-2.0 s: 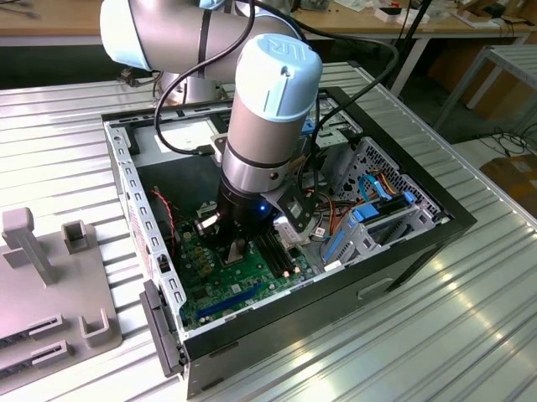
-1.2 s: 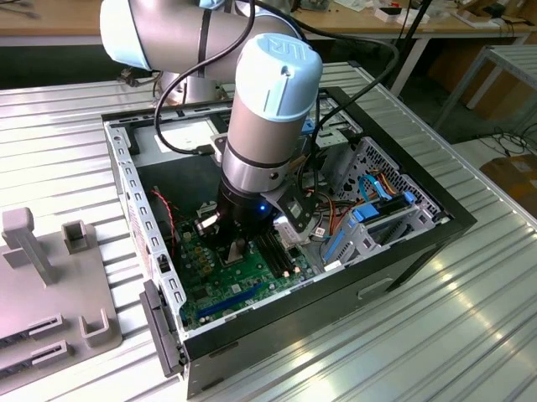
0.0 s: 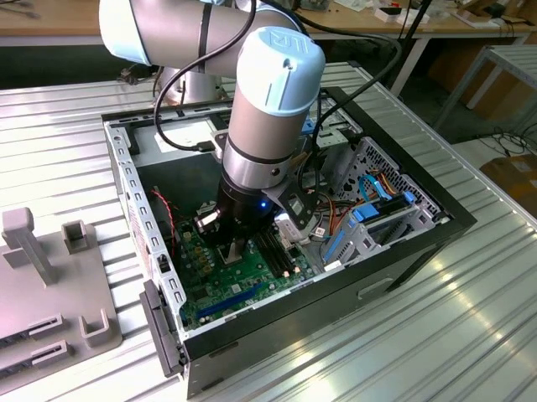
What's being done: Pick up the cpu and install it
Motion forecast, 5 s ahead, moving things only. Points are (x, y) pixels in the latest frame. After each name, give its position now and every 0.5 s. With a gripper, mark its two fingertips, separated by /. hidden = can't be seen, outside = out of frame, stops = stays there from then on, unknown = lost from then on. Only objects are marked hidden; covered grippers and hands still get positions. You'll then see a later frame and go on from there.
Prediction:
gripper: (240, 248)/(224, 253) (240, 247)/(225, 252) (240, 244)/(225, 249) (239, 244)/(226, 248) (233, 245)/(232, 245) (232, 245)/(232, 245) (232, 245)/(232, 245) (232, 245)/(232, 245) (234, 245)/(234, 245) (239, 245)/(238, 245) (241, 246)/(241, 246)

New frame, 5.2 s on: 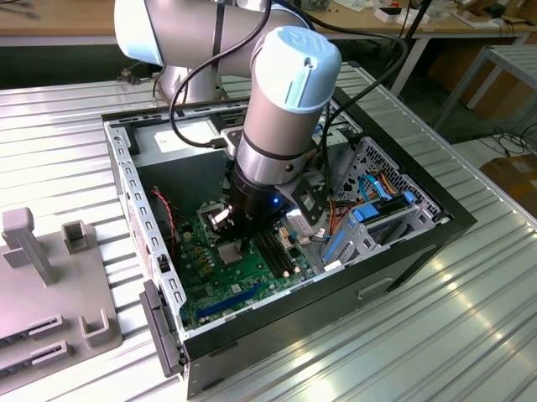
gripper: (241, 247)/(241, 247) (241, 247)/(240, 247) (238, 248)/(238, 248) (238, 248)/(238, 249) (239, 243)/(239, 243) (241, 239)/(241, 239) (245, 235)/(244, 235) (254, 228)/(254, 228) (256, 223)/(256, 223) (256, 222)/(256, 223) (257, 218)/(257, 218)

